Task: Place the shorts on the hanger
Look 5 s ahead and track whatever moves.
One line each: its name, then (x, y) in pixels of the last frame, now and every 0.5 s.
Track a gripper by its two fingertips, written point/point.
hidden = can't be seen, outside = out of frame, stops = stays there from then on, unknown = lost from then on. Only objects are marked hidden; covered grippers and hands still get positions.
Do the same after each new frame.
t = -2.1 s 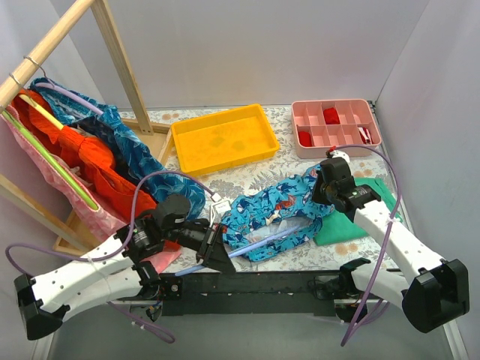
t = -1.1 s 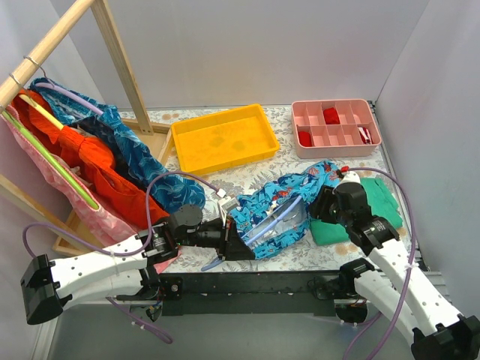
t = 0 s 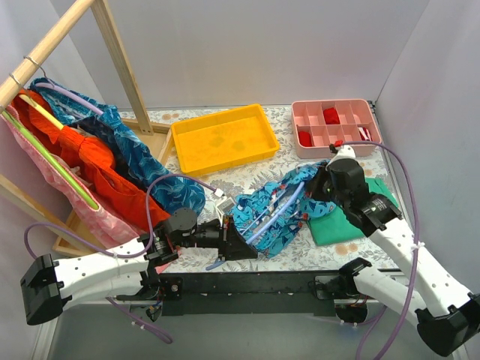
blue shark-print shorts: (281, 209) (284, 199) (286, 194) (279, 186) (279, 191) (279, 191) (277, 191) (277, 191) (277, 193) (280, 193) (282, 191)
light blue hanger: (263, 219) (265, 202) (264, 192) (256, 180) (257, 186) (258, 185) (258, 185) (262, 188) (268, 195) (274, 201) (282, 206)
robot's left gripper: (257, 254)/(258, 255) (265, 238)/(265, 240) (261, 235)/(260, 237) (251, 233)/(250, 235) (252, 231)/(252, 234) (256, 229)/(256, 231) (256, 231)/(256, 233) (258, 233)/(258, 235) (262, 238)/(262, 240) (270, 241)/(271, 243) (278, 242)/(278, 244)
robot's right gripper: (307, 185)/(307, 185) (298, 168)/(298, 168) (294, 153)/(294, 153) (281, 151)/(281, 151) (293, 157)/(293, 157) (287, 166)/(304, 164) (301, 132)/(323, 139) (298, 127)/(315, 137) (297, 145)/(304, 149) (299, 154)/(305, 157) (293, 171)/(295, 173)

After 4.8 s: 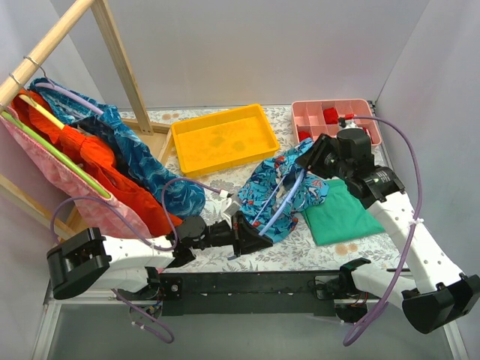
blue shark-print shorts: (281, 192) (283, 191) (285, 191) (286, 193) (285, 195) (289, 194) (287, 196) (288, 197) (289, 198) stops
light blue hanger: (277, 202) (287, 211) (299, 216) (306, 219) (307, 220) (302, 217) (302, 213) (301, 209) (301, 207) (303, 206) (300, 205)
robot's left gripper: (272, 240)/(273, 242) (278, 242)/(279, 245) (270, 227)/(278, 238) (265, 227)/(274, 228) (267, 225)/(277, 226) (264, 227)/(266, 227) (253, 238)/(255, 238) (242, 239)/(244, 238) (240, 241)/(242, 241) (245, 245)/(247, 245) (264, 239)/(265, 239)
robot's right gripper: (296, 160)/(304, 164) (293, 173)/(296, 174) (305, 184)/(308, 184) (316, 187)/(319, 187) (317, 190)/(321, 191) (319, 191)/(323, 192) (330, 186)/(333, 189) (337, 186)/(340, 189) (338, 183)/(341, 186) (342, 185)/(345, 188) (329, 179)/(331, 181)

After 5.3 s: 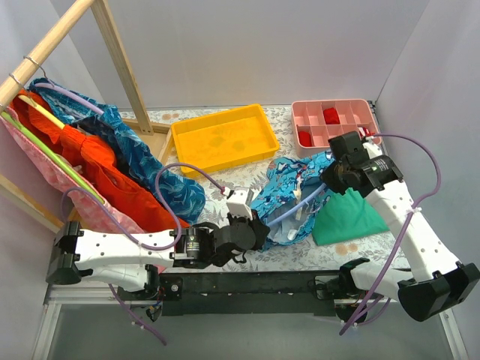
blue shark-print shorts: (291, 199) (293, 204) (291, 209) (288, 212) (289, 212) (287, 215) (286, 218) (287, 203) (290, 180) (246, 104) (197, 91)
light blue hanger: (295, 204) (299, 209) (299, 214) (299, 217) (301, 218) (300, 218) (300, 219) (299, 194) (297, 156) (253, 57) (197, 30)
robot's left gripper: (266, 227)/(269, 227) (269, 229)/(286, 238) (260, 240)/(278, 262) (271, 256)/(285, 279) (275, 250)/(289, 272) (281, 261)/(288, 274) (288, 266)/(291, 269) (289, 252)/(292, 254) (315, 182)/(319, 183) (298, 89)/(303, 88) (241, 35)/(244, 32)
robot's right gripper: (323, 180)/(326, 182) (318, 185)/(321, 187) (315, 190)/(318, 192) (310, 192)/(313, 194) (307, 193)/(311, 194) (304, 194)/(307, 195) (303, 194)/(306, 196) (297, 180)/(320, 190) (339, 140)/(364, 155) (330, 156)/(355, 170) (317, 164)/(341, 177)

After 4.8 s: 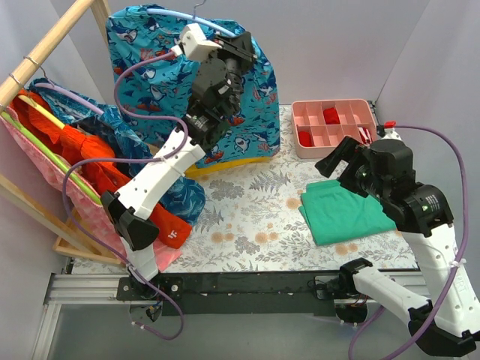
blue shark-print shorts: (193, 90) (204, 93) (189, 89) (158, 97) (153, 95) (170, 101) (183, 112) (162, 109) (153, 107) (151, 106) (148, 105)
light blue hanger: (191, 29) (208, 34) (182, 33) (148, 32) (148, 34) (160, 41) (151, 51) (117, 47) (102, 46) (96, 46) (90, 48)
robot's left gripper: (244, 36)/(247, 33) (258, 49)/(261, 46) (241, 52)/(245, 49) (204, 43)/(206, 40) (209, 53)/(211, 49) (225, 59)/(228, 55) (193, 47)/(195, 43) (162, 42)/(163, 38) (152, 39)/(152, 34) (142, 36)/(142, 32) (136, 34)/(135, 30)
robot's right gripper: (318, 164)/(342, 176) (311, 166)/(335, 178) (309, 169)/(332, 181) (307, 171)/(330, 183) (307, 171)/(330, 182) (307, 173)/(330, 184) (307, 174)/(330, 185) (306, 174)/(329, 185) (305, 174)/(328, 185) stops

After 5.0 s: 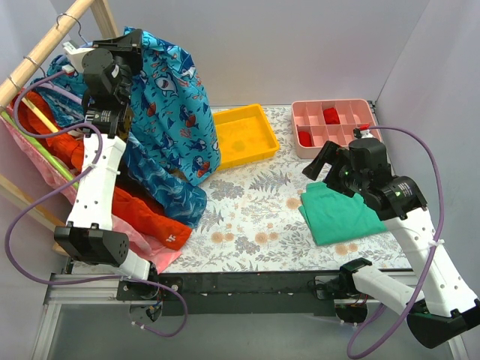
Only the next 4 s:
blue shark-print shorts: (148, 105) (146, 104) (144, 109) (141, 117) (134, 123) stops
light blue hanger: (90, 48) (86, 48) (83, 55) (82, 61) (80, 64) stops
robot's left gripper: (137, 35)/(137, 30) (131, 31)/(130, 26) (128, 42)/(127, 38) (126, 57)/(125, 39) (125, 78)/(137, 53) (116, 86)/(141, 65) (114, 88)/(144, 73) (176, 72)/(208, 69) (241, 172)/(270, 178)
robot's right gripper: (305, 170)/(329, 181) (305, 171)/(329, 182) (305, 171)/(329, 182) (302, 175)/(326, 186) (300, 177)/(323, 187) (299, 179)/(322, 189) (297, 179)/(320, 188) (301, 179)/(324, 187) (311, 193)/(335, 201)

